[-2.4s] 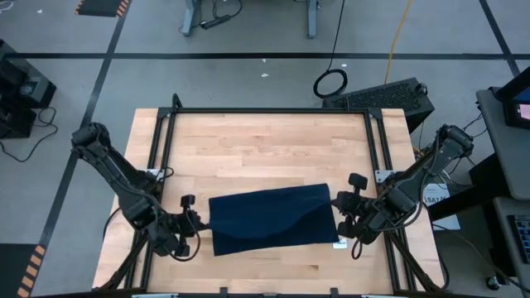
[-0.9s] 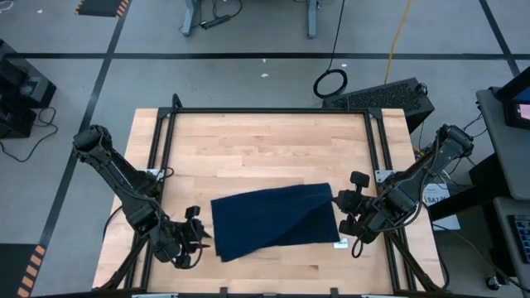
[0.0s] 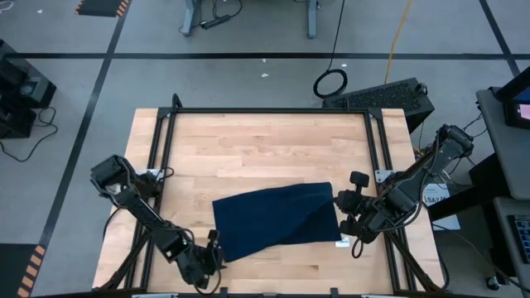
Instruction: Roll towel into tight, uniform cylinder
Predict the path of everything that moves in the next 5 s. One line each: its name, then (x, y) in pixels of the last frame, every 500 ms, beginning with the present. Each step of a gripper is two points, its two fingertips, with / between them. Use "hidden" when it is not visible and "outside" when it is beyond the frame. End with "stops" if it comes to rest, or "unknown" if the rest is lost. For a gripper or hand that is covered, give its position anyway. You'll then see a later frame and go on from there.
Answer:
navy blue towel: (274, 220) (274, 221) (275, 220) (276, 219) (275, 216) (274, 212) (274, 207) (277, 207) (279, 213) stops
robot's left gripper: (229, 259)/(227, 267) (229, 263)/(227, 268) (226, 261)/(226, 261) (216, 229)/(216, 229) (211, 195)/(211, 196) (216, 197)/(216, 197) (210, 165)/(211, 165) (219, 173)/(219, 174) (218, 197)/(219, 198) (223, 198)/(223, 198) (221, 208)/(221, 209)
robot's right gripper: (333, 200)/(333, 200) (333, 200)/(333, 200) (332, 199)/(332, 199) (331, 196)/(331, 196) (329, 180)/(329, 180) (329, 179)/(329, 179) (329, 164)/(329, 164) (329, 166)/(329, 166) (331, 180)/(331, 180) (334, 183)/(334, 183) (333, 192)/(333, 192)

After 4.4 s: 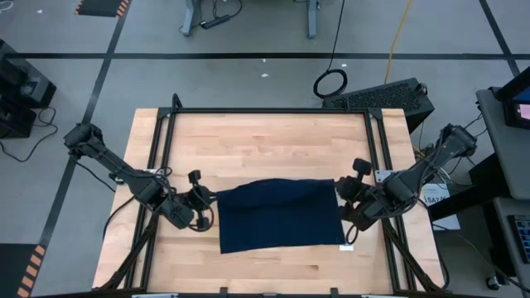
robot's left gripper: (223, 195)/(223, 196) (221, 207)/(221, 208) (220, 193)/(220, 194) (221, 175)/(221, 175) (222, 196)/(222, 196) (219, 178)/(219, 178) (220, 177)/(220, 177) (220, 183)/(220, 184) (222, 183)/(222, 184) (229, 201)/(229, 201) (228, 201)/(228, 202)
robot's right gripper: (333, 184)/(333, 184) (333, 190)/(333, 190) (334, 195)/(334, 195) (333, 191)/(333, 191) (335, 191)/(335, 191) (334, 191)/(334, 191) (334, 187)/(334, 187) (334, 188)/(334, 188) (339, 196)/(339, 196) (350, 212)/(350, 212) (351, 221)/(351, 221)

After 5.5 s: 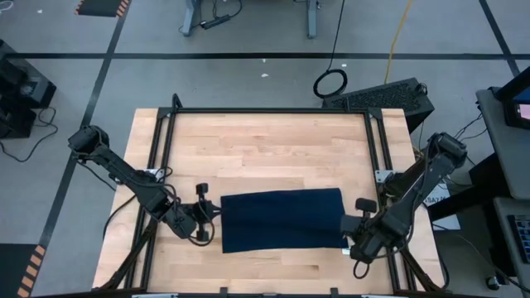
robot's left gripper: (226, 211)/(226, 211) (225, 219)/(224, 219) (224, 220)/(224, 220) (224, 220)/(224, 220) (224, 223)/(223, 224) (223, 225)/(223, 226) (222, 230)/(222, 230) (221, 231)/(219, 239) (224, 231)/(223, 241) (232, 230)/(231, 239) (236, 216)/(236, 224)
robot's right gripper: (351, 231)/(351, 231) (348, 240)/(348, 240) (347, 243)/(347, 240) (345, 242)/(345, 235) (347, 226)/(350, 219) (342, 234)/(343, 229) (346, 240)/(346, 236) (345, 242)/(344, 238) (345, 244)/(345, 240) (339, 250)/(339, 248) (342, 252)/(342, 252)

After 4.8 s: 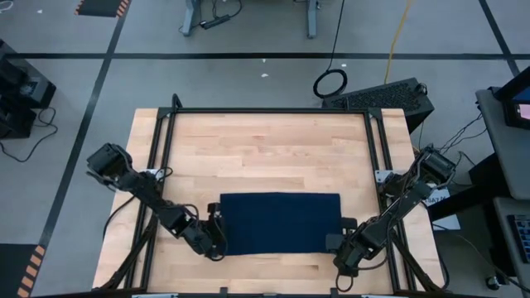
robot's left gripper: (232, 227)/(232, 236) (247, 200)/(248, 208) (264, 202)/(264, 206) (263, 203)/(263, 203) (258, 203)/(258, 203) (242, 203)/(242, 203) (238, 202)/(238, 202) (226, 201)/(226, 201) stops
robot's right gripper: (339, 252)/(339, 251) (339, 246)/(339, 246) (297, 209)/(297, 209) (301, 197)/(301, 197) (298, 196)/(298, 196) (291, 198)/(291, 198) (291, 197)/(291, 197) (280, 195)/(280, 194) (271, 199)/(271, 198) stops

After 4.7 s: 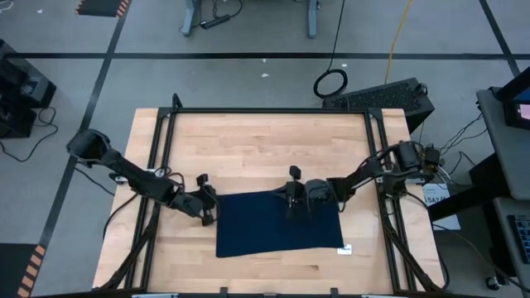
navy blue towel: (278, 222) (273, 217) (267, 212) (260, 209) (252, 210) (248, 208) (248, 208) (248, 208) (253, 207) (267, 208) (268, 204)
robot's left gripper: (225, 200)/(225, 200) (226, 204)/(226, 204) (219, 188)/(219, 188) (226, 186)/(226, 187) (220, 190)/(220, 191) (232, 178)/(232, 178) (231, 207)/(232, 207) (228, 203)/(228, 203) (227, 196)/(228, 197) (242, 174)/(242, 174) (250, 202)/(250, 203)
robot's right gripper: (270, 192)/(270, 192) (272, 197)/(272, 197) (279, 198)/(279, 198) (283, 212)/(283, 212) (273, 226)/(273, 226) (275, 222)/(275, 222) (300, 211)/(300, 210) (302, 206)/(302, 206) (306, 213)/(306, 211) (308, 235)/(308, 232) (311, 235)/(311, 233)

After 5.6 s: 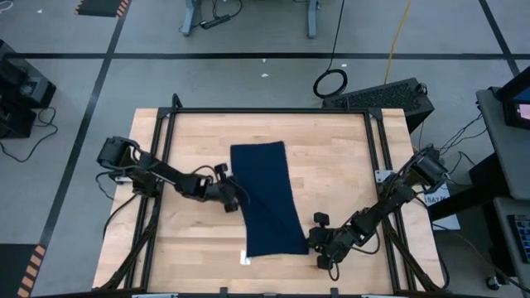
robot's left gripper: (241, 185)/(241, 185) (250, 191)/(250, 192) (247, 233)/(247, 237) (253, 252)/(248, 264) (252, 251)/(248, 261) (252, 252)/(250, 255) (251, 253)/(251, 253) (252, 253)/(251, 253) (247, 257)/(247, 258) (247, 248)/(247, 248) (248, 247)/(248, 247)
robot's right gripper: (305, 246)/(305, 244) (305, 244)/(304, 240) (315, 253)/(313, 244) (313, 249)/(312, 239) (312, 247)/(311, 238) (312, 247)/(311, 237) (311, 255)/(310, 243) (305, 253)/(305, 242) (303, 256)/(303, 255) (306, 261)/(304, 252) (305, 263)/(301, 253)

